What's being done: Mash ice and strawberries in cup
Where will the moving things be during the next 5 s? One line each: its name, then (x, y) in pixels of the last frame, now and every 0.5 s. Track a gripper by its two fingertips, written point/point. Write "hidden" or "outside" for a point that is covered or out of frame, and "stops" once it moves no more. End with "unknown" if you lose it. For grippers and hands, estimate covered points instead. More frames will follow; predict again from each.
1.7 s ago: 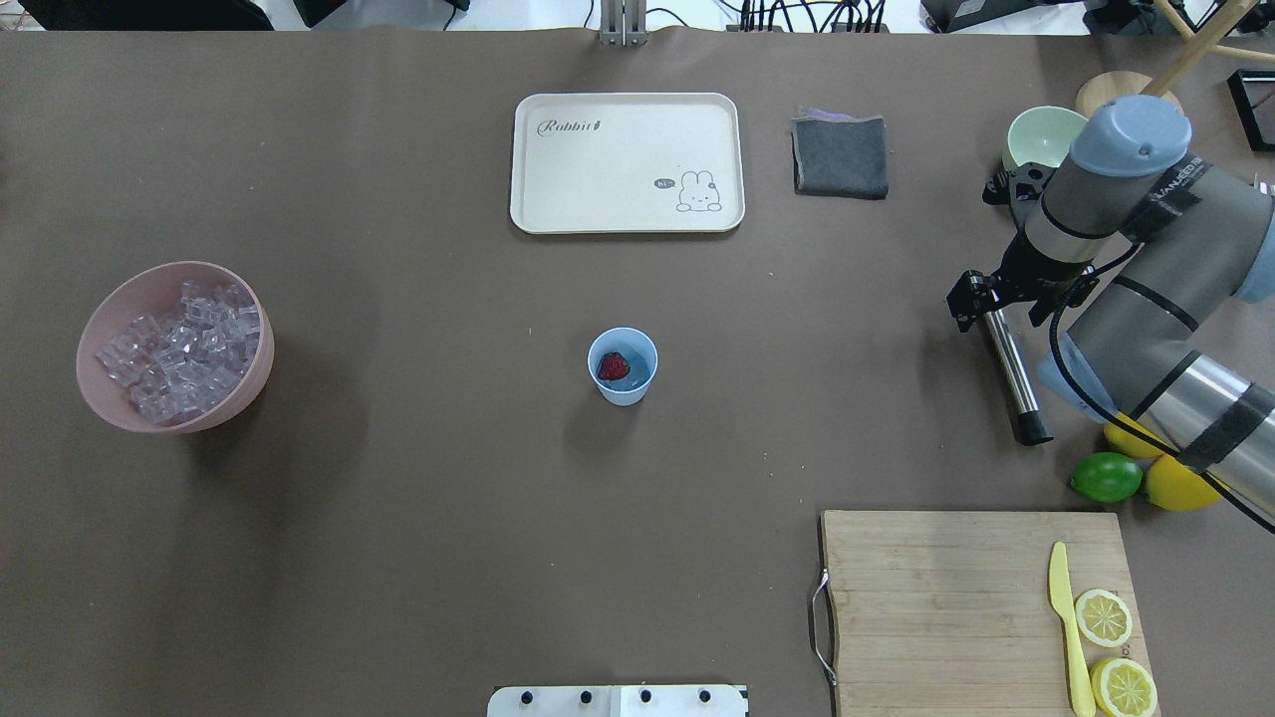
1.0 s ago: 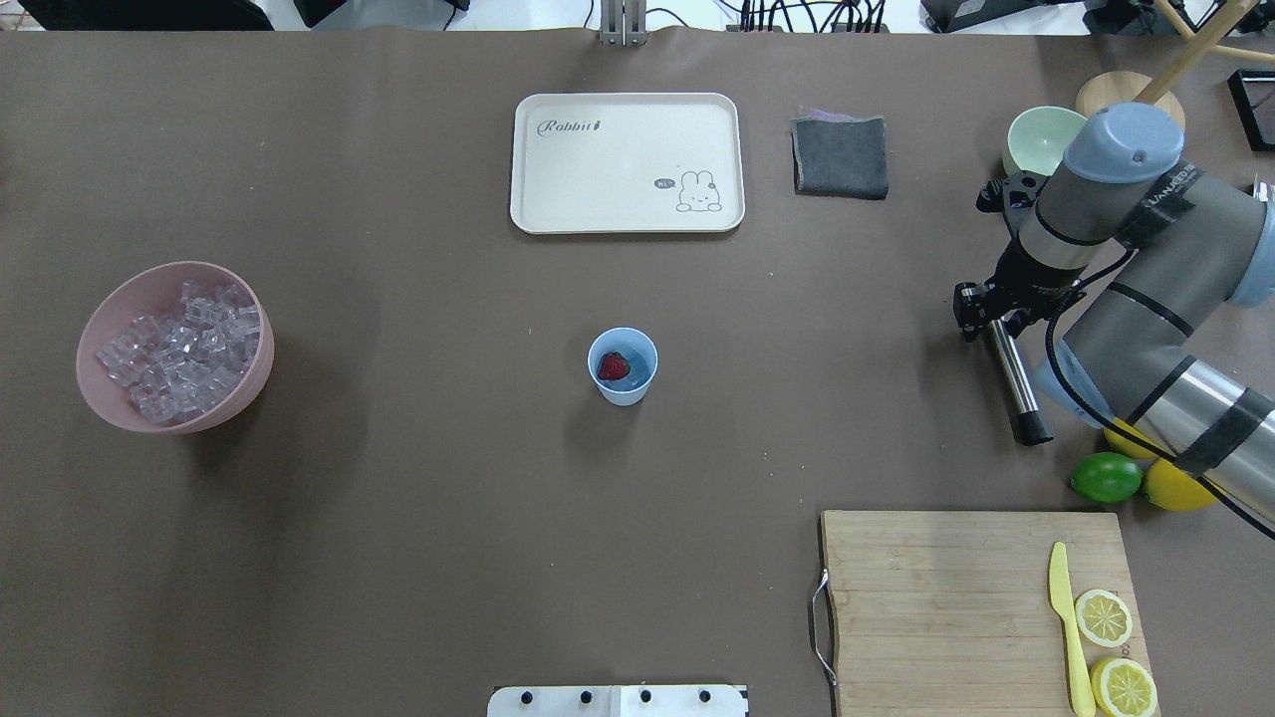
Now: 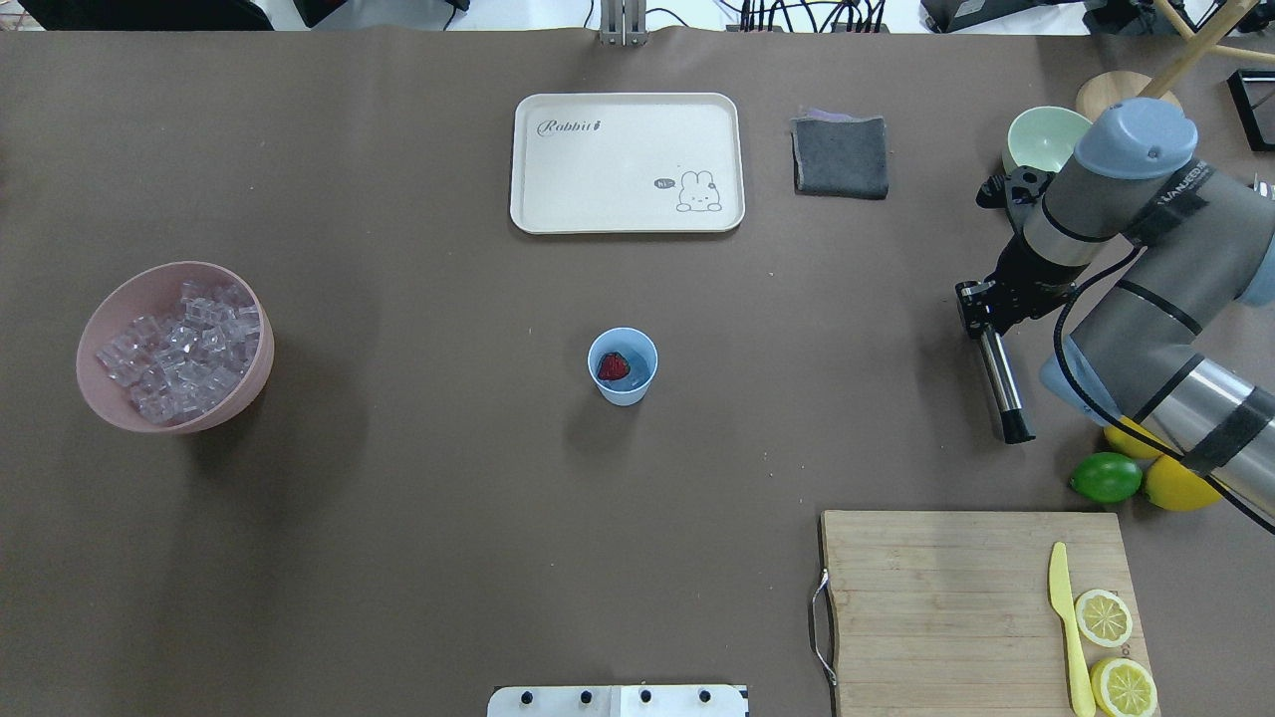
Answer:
steel muddler with black tip: (996, 361) (960, 338) (924, 315) (888, 292) (815, 277) (706, 262) (602, 279) (584, 308) (576, 308) (588, 317) (592, 325)
robot's right gripper: (968, 336)/(988, 335) (940, 296)/(960, 295) (912, 276)/(932, 273) (821, 258)/(841, 251) (762, 247)/(782, 236) (675, 244)/(694, 229) (547, 261)/(566, 241) (536, 303)/(553, 281) (540, 288)/(556, 267) (559, 300)/(574, 279) (556, 303)/(570, 283)

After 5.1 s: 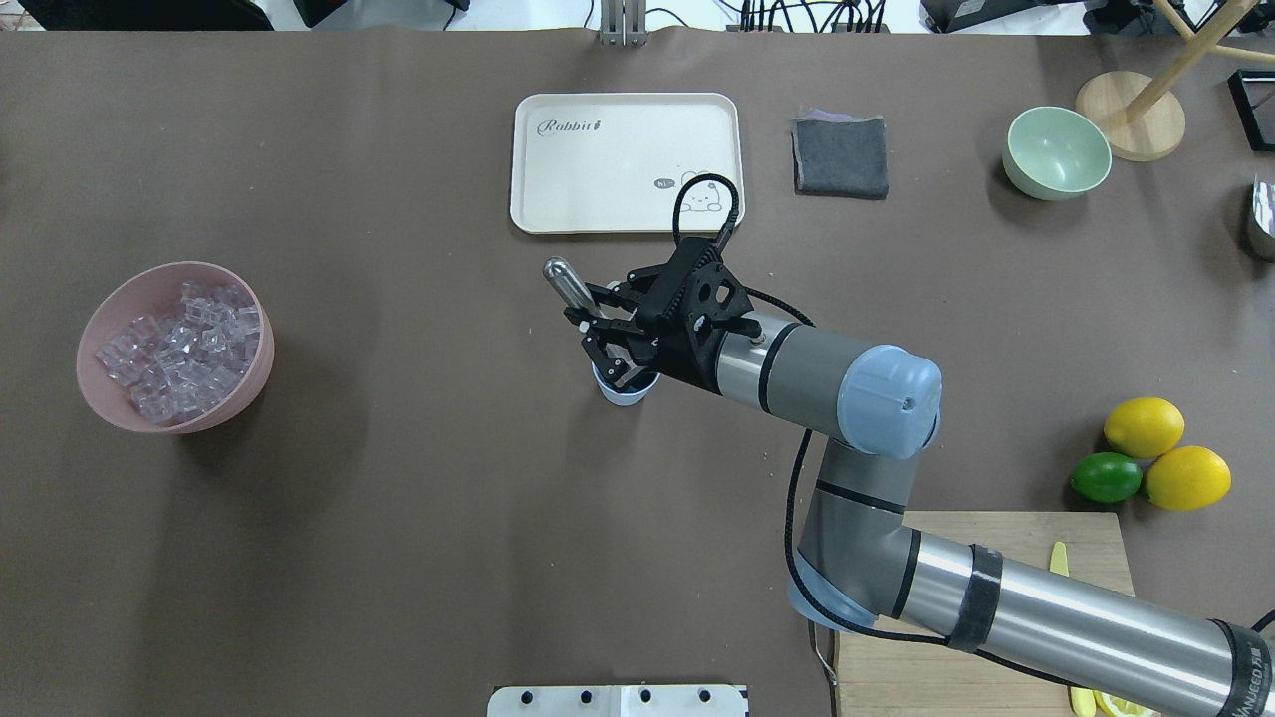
steel muddler with black tip: (592, 325) (568, 298) (563, 290) (560, 284) (566, 277) (622, 267) (707, 299) (831, 331) (975, 357) (1022, 364) (1030, 365)
robot's right gripper: (548, 298)/(564, 277) (529, 278)/(545, 256) (549, 298)/(564, 278) (546, 291)/(561, 271) (519, 255)/(537, 235) (565, 237)/(588, 219) (675, 258)/(701, 253) (838, 308)/(864, 309) (950, 322)/(975, 321) (989, 333)/(1012, 332) (1001, 341)/(1023, 339)

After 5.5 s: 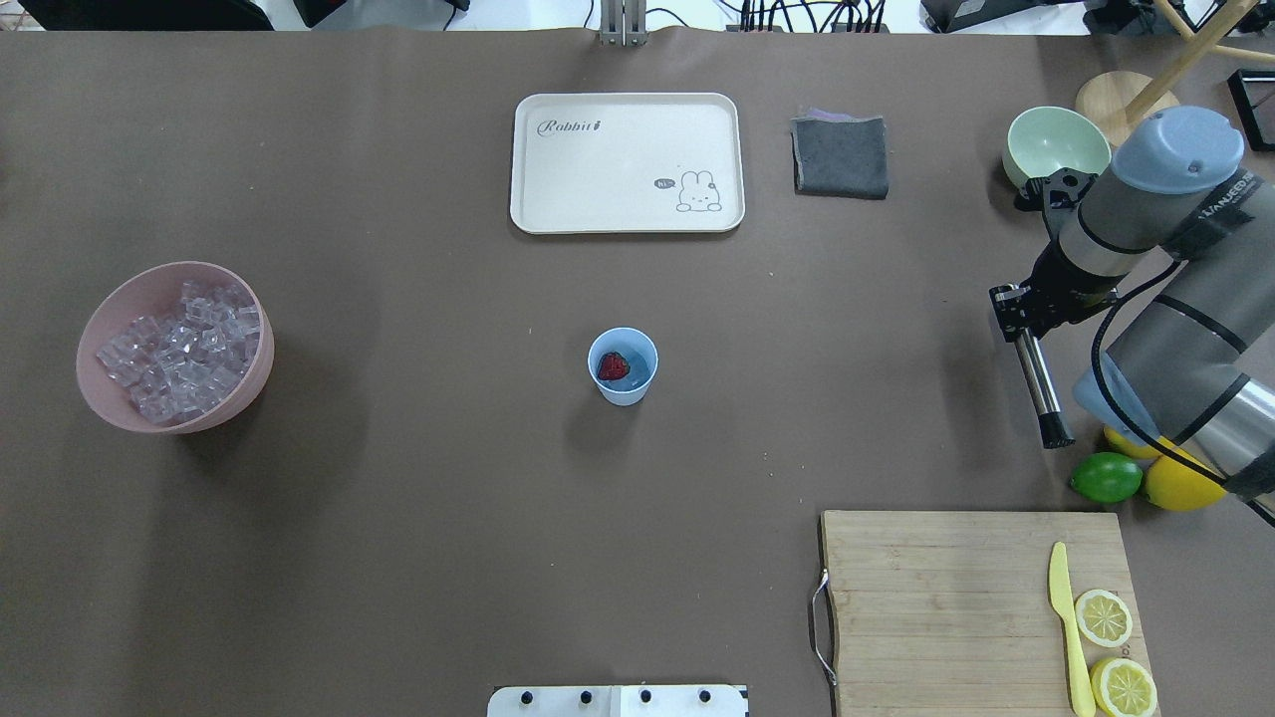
robot's right gripper: (1004, 339)/(1026, 338) (1008, 339)/(1029, 338) (1006, 341)/(1027, 340) (1003, 343)/(1025, 341) (995, 342)/(1035, 338) (977, 332)/(1048, 325) (990, 280)/(1063, 276) (1091, 220)/(1169, 210) outside outside outside

